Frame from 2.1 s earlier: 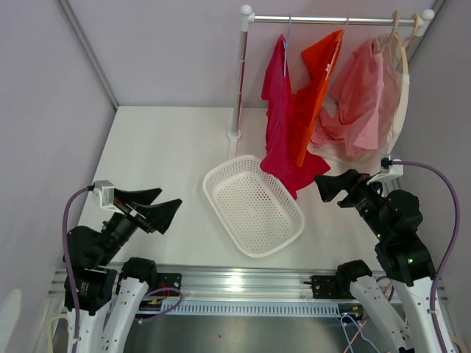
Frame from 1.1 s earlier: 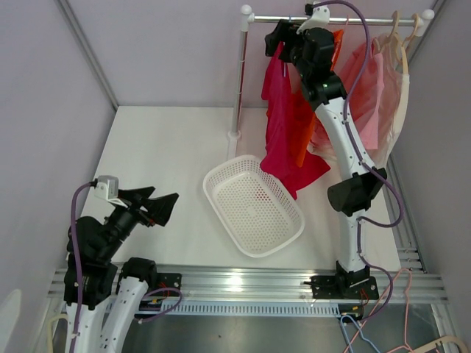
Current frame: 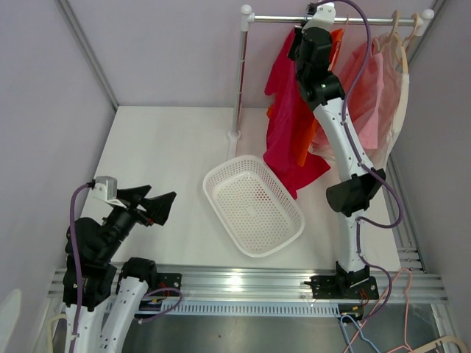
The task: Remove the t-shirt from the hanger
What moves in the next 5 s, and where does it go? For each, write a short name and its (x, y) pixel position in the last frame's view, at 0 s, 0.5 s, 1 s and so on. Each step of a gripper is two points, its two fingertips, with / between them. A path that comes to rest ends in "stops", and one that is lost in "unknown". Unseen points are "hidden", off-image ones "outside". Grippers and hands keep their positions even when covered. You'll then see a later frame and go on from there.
magenta t-shirt: (290, 126) (291, 135) (288, 143) (283, 143) (282, 151) (285, 175) (261, 152) (222, 130) (230, 220) (232, 231) (234, 237)
blue wire hanger: (299, 60) (311, 70) (310, 85) (301, 91) (300, 97) (316, 122) (323, 156) (313, 163) (303, 118) (282, 82) (271, 75)
white perforated basket: (253, 206) (253, 206) (253, 206) (253, 206) (252, 207) (250, 211) (248, 213) (243, 214) stops
robot's left gripper: (150, 185)/(174, 191) (146, 172)/(171, 179) (210, 141)/(229, 165) (266, 174)/(285, 203) (268, 174)/(268, 174) (279, 218)/(279, 218) (252, 79)/(252, 79) (220, 21)/(220, 21) (245, 158)/(245, 158) (243, 209)/(244, 209) (243, 223)/(259, 219)
robot's right gripper: (298, 38)/(298, 38) (312, 51)/(312, 51) (311, 73)/(311, 73) (300, 69)/(300, 69) (299, 73)/(299, 73) (307, 88)/(307, 88) (346, 139)/(346, 139) (320, 141)/(320, 141) (306, 97)/(306, 97) (281, 54)/(281, 54) (268, 56)/(268, 56)

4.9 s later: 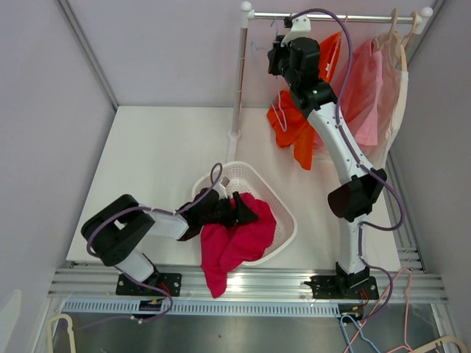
orange t-shirt: (305, 104) (305, 104) (305, 104) (305, 104) (305, 104) (305, 104) (304, 102) (303, 100) (309, 108) (301, 156) (300, 167)
blue wire hanger: (273, 74) (266, 77) (266, 70) (265, 63) (270, 67) (262, 65) (263, 64) (263, 64) (275, 66) (270, 64) (269, 64)
pink wire hanger: (329, 65) (329, 65) (329, 65) (329, 65) (329, 65) (329, 65) (329, 63) (328, 61) (339, 65) (330, 124) (324, 129)
robot's left gripper: (246, 223)/(258, 218) (231, 203)/(251, 202) (218, 207)/(240, 207) (215, 205)/(238, 206) (215, 204)/(237, 205) (215, 204)/(237, 205) (214, 203)/(236, 205) (218, 203)/(240, 207) (239, 199)/(259, 217) (288, 197)/(309, 224) (305, 222)/(305, 222)
robot's right gripper: (271, 53)/(271, 53) (262, 56)/(262, 56) (268, 25)/(268, 25) (262, 38)/(262, 38) (265, 45)/(293, 48) (315, 36)/(344, 46) (328, 47)/(347, 55) (333, 50)/(333, 50) (344, 52)/(344, 52) (340, 113)/(340, 113) (334, 110)/(334, 110)

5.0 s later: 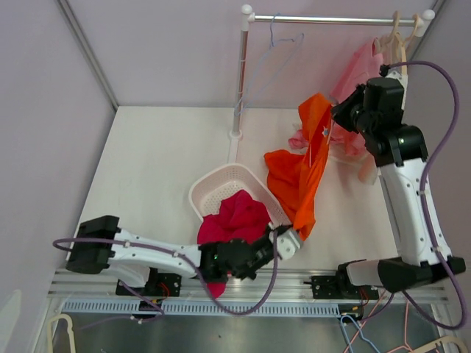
orange t-shirt: (300, 167) (306, 184) (308, 203) (313, 199) (303, 200) (291, 189) (247, 155) (256, 173) (253, 190) (250, 198) (247, 206)
pink wire hanger: (324, 129) (320, 144) (323, 152) (320, 136) (321, 137) (327, 152) (332, 102) (335, 125) (336, 168) (332, 132) (321, 91)
robot's left gripper: (305, 222)/(305, 222) (301, 208)/(301, 208) (314, 252)/(314, 252) (339, 274)/(339, 274) (285, 235)/(285, 235) (272, 158)/(272, 158) (248, 84)/(248, 84) (243, 177)/(243, 177) (223, 227)/(223, 227) (232, 244)/(232, 244) (215, 238)/(215, 238)
robot's right gripper: (334, 110)/(334, 110) (323, 124)/(323, 124) (328, 132)/(328, 132) (318, 108)/(318, 108) (317, 113)/(317, 113) (329, 130)/(329, 130) (334, 76)/(334, 76) (326, 96)/(326, 96) (319, 147)/(319, 147) (329, 108)/(329, 108) (319, 76)/(319, 76)

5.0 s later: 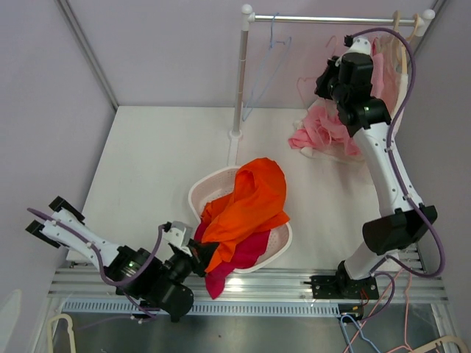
orange t-shirt: (248, 207) (234, 201) (238, 201) (239, 201) (242, 202) (245, 204) stops
pink wire hanger: (322, 92) (318, 72) (313, 55) (312, 61) (312, 64) (309, 62) (315, 63) (313, 63) (311, 63) stops
robot's left gripper: (217, 240)/(217, 240) (185, 184)/(185, 184) (199, 182)/(199, 182) (199, 182)/(199, 182) (212, 192)/(212, 192) (223, 212)/(223, 212) (243, 190)/(243, 190) (243, 207)/(244, 207) (217, 198)/(239, 203) (201, 192)/(227, 196) (199, 190)/(224, 195)
robot's right gripper: (319, 81)/(319, 81) (318, 63)/(318, 63) (316, 43)/(316, 43) (309, 46)/(309, 46) (296, 52)/(321, 59) (328, 41)/(358, 52) (373, 57)/(403, 71) (374, 59)/(399, 71) (372, 52)/(396, 61) (379, 55)/(406, 67) (383, 36)/(411, 49)

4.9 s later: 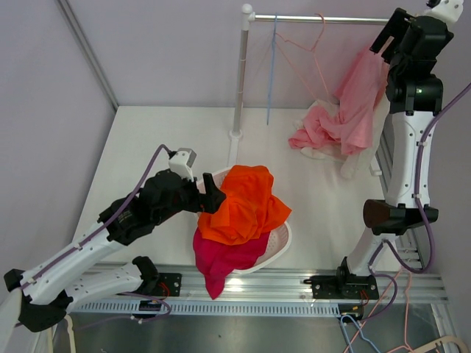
light pink t-shirt: (345, 109) (345, 109) (344, 106) (340, 103) (333, 106) (337, 122) (337, 144) (334, 149) (328, 150) (328, 151) (327, 144)
beige wooden hanger: (386, 57) (384, 57) (382, 55) (368, 52) (355, 59) (364, 77) (367, 95) (364, 99) (363, 96) (363, 94) (359, 83)
robot's left gripper: (199, 190)/(224, 195) (200, 188)/(225, 192) (206, 187)/(231, 192) (205, 186)/(230, 191) (211, 173)/(235, 185) (294, 187)/(316, 215) (316, 173)/(344, 201) (351, 194)/(351, 194) (345, 247)/(345, 247) (329, 295)/(329, 295) (296, 187)/(320, 216)
robot's right gripper: (385, 36)/(413, 50) (372, 54)/(388, 62) (380, 51)/(380, 51) (372, 45)/(373, 45) (351, 49)/(352, 49) (366, 68)/(367, 68) (366, 95)/(366, 95) (364, 98)/(364, 98) (362, 94)/(362, 94) (364, 86)/(364, 87) (363, 87)/(363, 87)

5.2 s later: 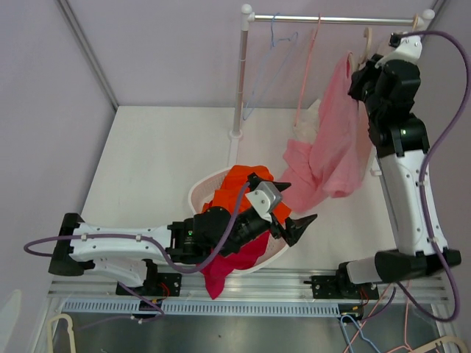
light pink t-shirt: (326, 141) (320, 124) (316, 123) (319, 123) (317, 125) (316, 130) (325, 149) (321, 145) (321, 145) (317, 168) (311, 196)
beige wooden hanger: (357, 78) (345, 52) (339, 53) (340, 53) (338, 55) (340, 64) (359, 92) (357, 103) (355, 100) (348, 96) (341, 101)
robot's left gripper: (291, 185)/(316, 214) (255, 174)/(280, 197) (254, 174)/(278, 196) (254, 178)/(277, 200) (252, 176)/(275, 198) (263, 186)/(284, 212) (308, 201)/(329, 235) (313, 167)/(341, 192) (327, 181)/(327, 181) (325, 257)/(325, 257) (304, 259)/(304, 259)
robot's right gripper: (357, 74)/(358, 74) (344, 43)/(344, 43) (335, 51)/(339, 52) (341, 42)/(347, 44) (341, 40)/(341, 40) (348, 52)/(348, 52) (362, 86)/(362, 86) (360, 91)/(360, 91) (358, 89)/(358, 89) (346, 68)/(346, 68) (337, 95)/(337, 95)

